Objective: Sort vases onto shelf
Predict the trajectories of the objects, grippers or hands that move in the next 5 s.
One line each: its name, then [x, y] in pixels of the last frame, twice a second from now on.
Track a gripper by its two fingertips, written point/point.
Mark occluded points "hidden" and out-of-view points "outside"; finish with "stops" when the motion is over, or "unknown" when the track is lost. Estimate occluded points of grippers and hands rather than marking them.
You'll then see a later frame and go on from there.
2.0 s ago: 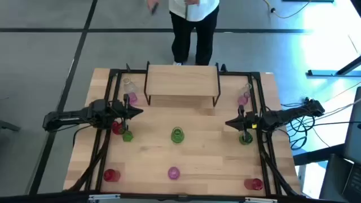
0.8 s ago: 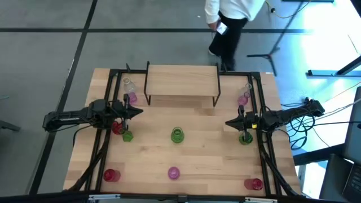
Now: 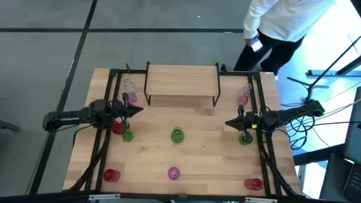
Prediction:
robot's left gripper: [143, 108]/[143, 108] [142, 105]/[142, 105] [140, 102]/[140, 102] stops
robot's right gripper: [225, 124]/[225, 124] [227, 117]/[227, 116] [226, 114]/[226, 114] [214, 115]/[214, 115] [195, 122]/[196, 118] [180, 136]/[181, 125] [178, 138]/[178, 129] [178, 140]/[178, 131] [178, 138]/[178, 133] [179, 137]/[179, 134] [180, 133]/[180, 132]

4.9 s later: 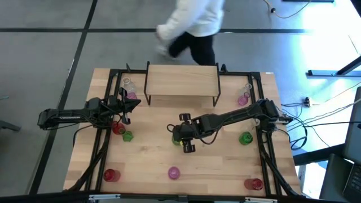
green bulb-shaped glass vase: [178, 138] [188, 116] [198, 94] [207, 76] [208, 71] [210, 67] stops
robot's right gripper: [180, 135]/[180, 134] [185, 125]/[185, 124] [198, 94]/[198, 93] [211, 69]/[211, 68] [213, 63]/[213, 63] [212, 63]/[212, 62] [211, 63]/[212, 61] [210, 62]/[213, 58] [210, 63]/[213, 58] [211, 62]/[215, 55] [212, 72]/[216, 65]

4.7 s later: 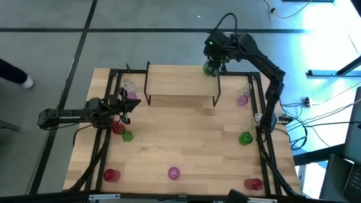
robot's right gripper: [211, 64]/[215, 58] [216, 77]/[219, 69] [221, 94]/[223, 86] [231, 115]/[233, 108] [244, 129]/[248, 123] [249, 135]/[254, 130] [246, 137]/[250, 132] [247, 135]/[252, 131] [249, 136]/[254, 131] stops

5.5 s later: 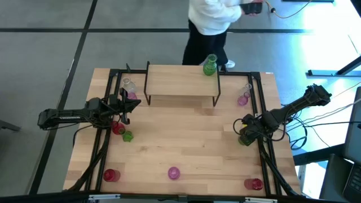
round bright green glass vase: [245, 138] [245, 138] [245, 138] [245, 138] [245, 138] [244, 138] [243, 139] [240, 140] [237, 141] [228, 136] [214, 115]
robot's right gripper: [248, 137]/[255, 132] [248, 137]/[254, 131] [245, 135]/[251, 129] [243, 135]/[249, 129] [246, 139]/[252, 133] [244, 138]/[250, 133] [246, 140]/[249, 137] [246, 140]/[248, 137] [241, 140]/[243, 138] [232, 135]/[234, 132] [219, 115]/[220, 113]

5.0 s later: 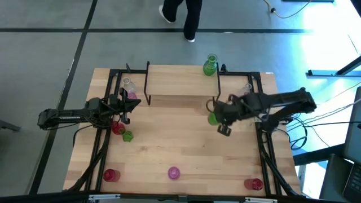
round bright green glass vase: [215, 117] [206, 87] [210, 81] stops
robot's left gripper: [141, 100]/[141, 100] [141, 100]/[141, 100] [141, 100]/[141, 100] [141, 100]/[141, 100] [141, 100]/[141, 100] [140, 101]/[140, 101] [145, 101]/[145, 106] [146, 113]/[147, 118] [132, 138]/[134, 142] [121, 134]/[124, 139] [122, 133]/[123, 138]
robot's right gripper: [220, 117]/[221, 114] [211, 89]/[212, 86] [214, 82]/[215, 79] [213, 81]/[215, 77] [212, 79]/[215, 73] [204, 101]/[205, 94] [202, 132]/[201, 125] [204, 142]/[203, 136] stops

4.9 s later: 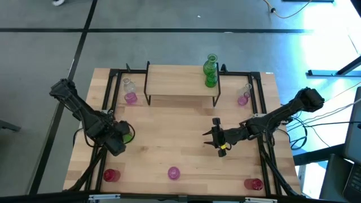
small square green glass vase: [126, 135] [127, 136] [132, 136] [154, 135] hidden hidden hidden [180, 134] stops
robot's left gripper: [121, 133]/[122, 138] [123, 134]/[125, 139] [129, 135]/[129, 136] [150, 129]/[150, 130] [173, 128]/[173, 129] [178, 131]/[178, 132] [180, 129]/[179, 133] [171, 127]/[171, 132] [161, 136]/[161, 140] stops
robot's right gripper: [204, 142]/[203, 135] [203, 142]/[202, 135] [203, 142]/[202, 135] [203, 141]/[202, 134] [204, 141]/[203, 134] [204, 141]/[203, 134] [204, 141]/[203, 134] [202, 141]/[201, 134] [193, 138]/[193, 131] [184, 135]/[184, 124] [180, 138]/[180, 128]

